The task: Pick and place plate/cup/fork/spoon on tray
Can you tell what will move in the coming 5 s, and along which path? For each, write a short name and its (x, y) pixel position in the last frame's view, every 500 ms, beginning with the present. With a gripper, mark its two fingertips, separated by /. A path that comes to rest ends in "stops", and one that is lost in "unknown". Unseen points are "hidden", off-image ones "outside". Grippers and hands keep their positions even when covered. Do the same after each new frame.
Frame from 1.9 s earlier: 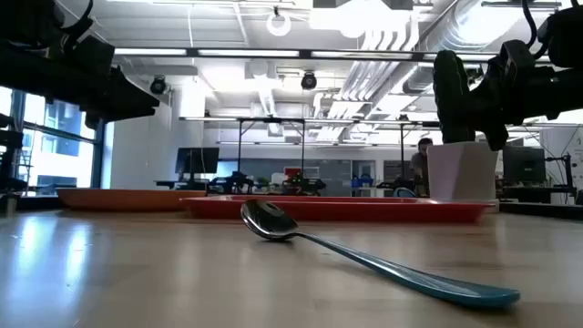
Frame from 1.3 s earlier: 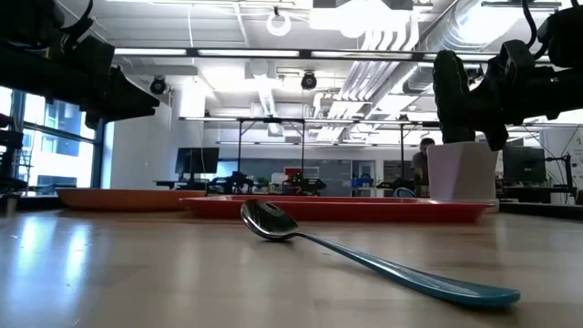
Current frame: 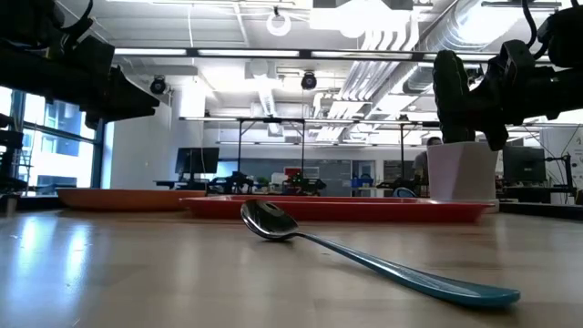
robot's left gripper: (156, 112)/(160, 106) (156, 112)/(160, 106) (156, 112)/(160, 106) (156, 112)/(160, 105) (156, 113)/(160, 104) (156, 114)/(160, 103) (156, 114)/(160, 103) (157, 113)/(161, 102) (156, 114)/(161, 102) (160, 75)/(162, 59) (169, 56)/(172, 45)

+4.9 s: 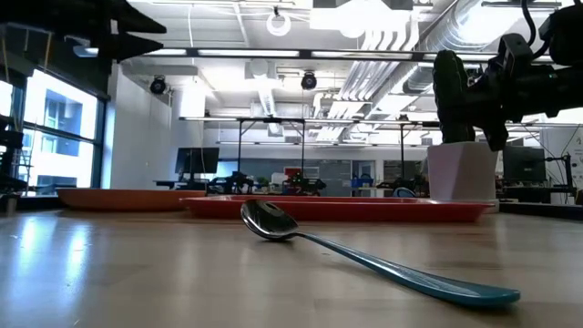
orange plate: (132, 200) (132, 200) (132, 200) (132, 200) (132, 200) (132, 200) (132, 200) (147, 189) (197, 149) (262, 99) (297, 97)
robot's left gripper: (166, 49)/(169, 36) (176, 80)/(177, 73) (164, 127)/(165, 122) (155, 166)/(159, 165) (148, 184)/(152, 185) (141, 196)/(145, 199) (142, 199)/(142, 200) (159, 183)/(159, 183) (215, 129)/(215, 129) (260, 83)/(260, 83) (276, 96)/(276, 96)
robot's right gripper: (438, 107)/(438, 115) (437, 88)/(436, 96) stops

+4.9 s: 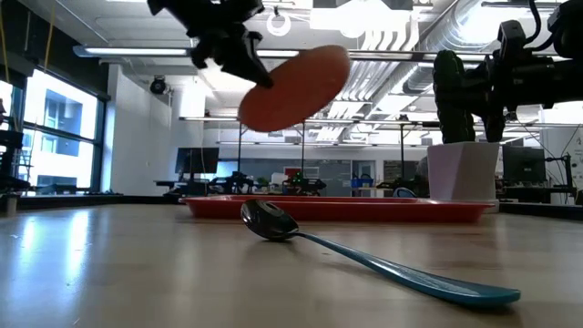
orange plate: (294, 89) (310, 130) (327, 159) (327, 173) (320, 190) (321, 195) (323, 198) stops
robot's left gripper: (273, 87)/(273, 87) (281, 138)/(280, 138) (298, 158)/(298, 158) (283, 174)/(282, 175) (278, 189)/(278, 190) (278, 193)/(278, 193) (284, 190)/(283, 191) (286, 188)/(279, 192) (293, 161)/(288, 164) (281, 127)/(279, 128) (259, 92)/(260, 91)
robot's right gripper: (436, 91)/(436, 99) (436, 89)/(436, 97) (436, 92)/(436, 99) (436, 94)/(436, 101) (436, 95)/(436, 103) (436, 95)/(436, 103) (436, 95)/(436, 103) (436, 95)/(436, 103) (436, 90)/(436, 98) (441, 63)/(438, 73) outside/(456, 6)

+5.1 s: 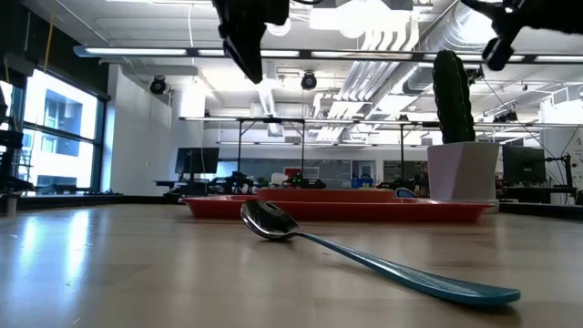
robot's left gripper: (256, 84)/(258, 82) (225, 94)/(228, 92) (208, 93)/(213, 91) (205, 95)/(209, 93) (205, 95)/(209, 93) (207, 94)/(211, 92) (213, 92)/(217, 90) stops
robot's right gripper: outside/(459, 1) outside/(508, 12) (541, 10)/(541, 23) outside/(569, 16) outside outside outside outside outside outside (494, 30)/(494, 30)

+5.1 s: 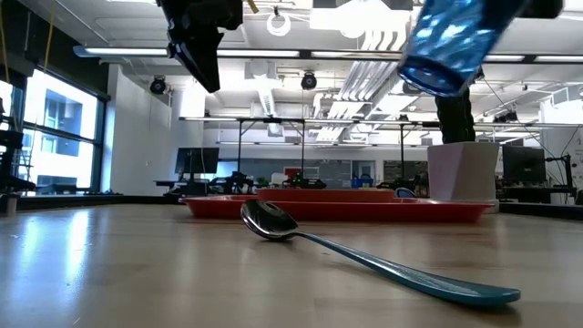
blue translucent cup: (458, 31) (398, 47) (392, 78) (389, 110) (388, 132) (390, 135) (397, 154) (393, 161) (401, 175) (403, 178) (402, 180)
robot's right gripper: (480, 28)/(480, 28) (418, 47)/(418, 47) (409, 74)/(409, 74) (401, 104)/(401, 104) (397, 124)/(397, 124) (392, 124)/(392, 124) (398, 141)/(398, 141) (391, 149)/(391, 149) (399, 162)/(399, 162) stops

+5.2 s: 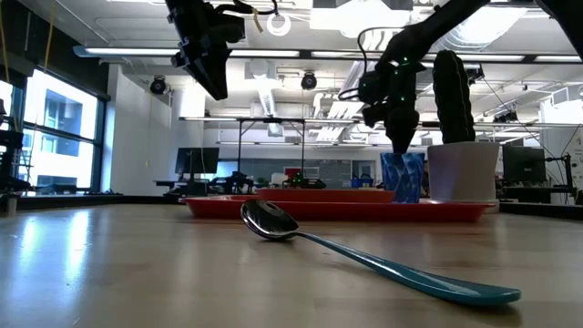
robot's left gripper: (220, 99)/(224, 99) (220, 99)/(224, 99) (220, 99)/(224, 99) (219, 100)/(224, 98) (188, 100)/(192, 98) (146, 86)/(150, 86) (103, 66)/(108, 64) (57, 48)/(68, 44) outside outside outside
robot's right gripper: (398, 164)/(398, 165) (392, 164)/(391, 164) (388, 155)/(388, 155) (385, 127)/(386, 129) (376, 99)/(378, 103) (374, 73)/(375, 78) (390, 49)/(391, 55) (390, 50)/(389, 56) (388, 53)/(387, 59) (383, 53)/(382, 59) (380, 53)/(379, 58)

